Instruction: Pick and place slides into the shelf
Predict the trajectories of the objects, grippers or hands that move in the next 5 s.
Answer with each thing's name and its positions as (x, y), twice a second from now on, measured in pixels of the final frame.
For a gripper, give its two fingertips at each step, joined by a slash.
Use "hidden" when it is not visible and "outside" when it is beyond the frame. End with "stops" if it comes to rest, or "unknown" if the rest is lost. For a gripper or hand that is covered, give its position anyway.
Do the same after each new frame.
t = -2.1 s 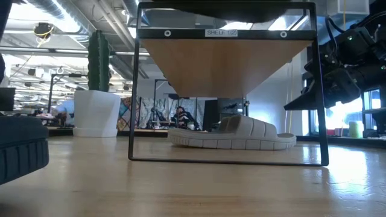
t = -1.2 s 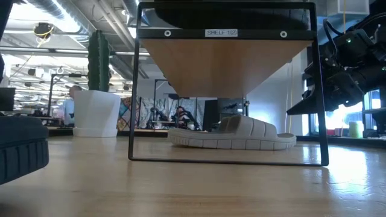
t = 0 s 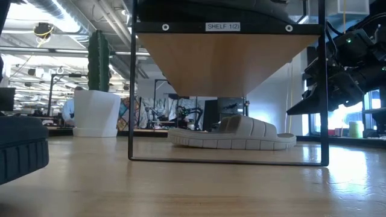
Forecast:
robot's left gripper: (246, 2)/(246, 2) (247, 3)/(245, 5) (248, 2)/(246, 4) outside/(242, 6) outside/(241, 5) outside/(232, 4) outside outside outside (87, 18)/outside outside
robot's right gripper: (284, 114)/(283, 115) (284, 114)/(283, 115) (284, 114)/(283, 115) (285, 115)/(283, 115) (285, 115)/(283, 115) (285, 115)/(283, 115) (285, 115)/(283, 115) (275, 93)/(273, 93) (272, 77)/(270, 78) stops

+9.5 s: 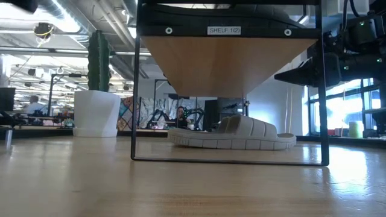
black slide sandal: (220, 19) (220, 17) (219, 15) (219, 14) (222, 18) (221, 14) (222, 13) (224, 12) (226, 9) (226, 6) (227, 5)
wooden shelf with black metal frame: (225, 71) (225, 70) (226, 69) (227, 69) (228, 71) (229, 69) (229, 68) (231, 67) (233, 66) stops
robot's left gripper: outside outside outside outside (219, 15)/(219, 15) (226, 5)/(226, 5) (230, 13)/(230, 13) (233, 27)/(233, 27) (230, 30)/(230, 30) (232, 28)/(231, 30) (236, 25)/(234, 28)
robot's right gripper: (271, 79)/(270, 80) (271, 80)/(270, 80) (272, 85)/(271, 85) (272, 85)/(271, 86) (274, 94)/(273, 94) (275, 97)/(274, 98) (276, 102)/(275, 102) stops

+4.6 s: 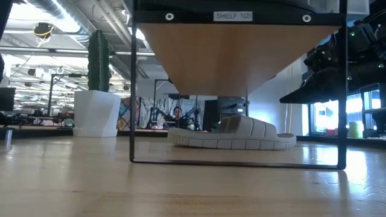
robot's left gripper: (235, 26)/(233, 28) (236, 24)/(233, 29) (234, 22)/(225, 33) (196, 15)/(187, 13) (195, 10)/(185, 3) (169, 20)/(161, 13) (147, 60)/(143, 57) (147, 63)/(148, 62) (153, 62)/(158, 60) (164, 78)/(170, 78) (170, 81)/(176, 81)
robot's right gripper: (277, 103)/(276, 103) (277, 103)/(276, 103) (277, 103)/(276, 103) (274, 94)/(273, 96) (277, 68)/(277, 70) (293, 48)/(291, 51) (295, 60)/(292, 63) (285, 83)/(285, 84) stops

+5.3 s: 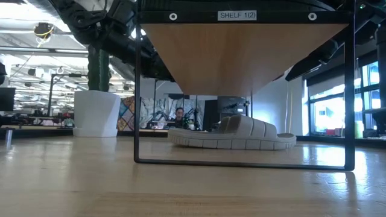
robot's left gripper: (172, 78)/(178, 78) (174, 78)/(179, 78) (169, 70)/(174, 70) (169, 70)/(174, 70) (171, 78)/(176, 77) (171, 77)/(176, 77) (166, 77)/(170, 77) (150, 65)/(154, 63) (131, 60)/(134, 57) (115, 66)/(117, 63) (105, 68)/(107, 66)
robot's right gripper: (283, 82)/(283, 83) (283, 82)/(283, 83) (283, 81)/(283, 82) (280, 85)/(279, 86) (278, 83)/(277, 84) (277, 82)/(277, 84) (286, 77)/(286, 79) (287, 60)/(287, 62) (293, 68)/(294, 69) (299, 67)/(300, 69) (299, 65)/(300, 66)

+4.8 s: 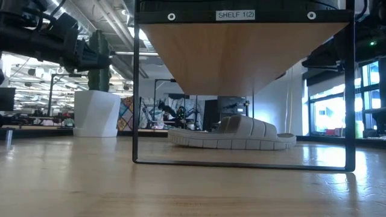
robot's left gripper: (109, 66)/(111, 63) (101, 71)/(104, 68) stops
robot's right gripper: (299, 68)/(300, 69) (299, 65)/(300, 66) (290, 73)/(291, 74) stops

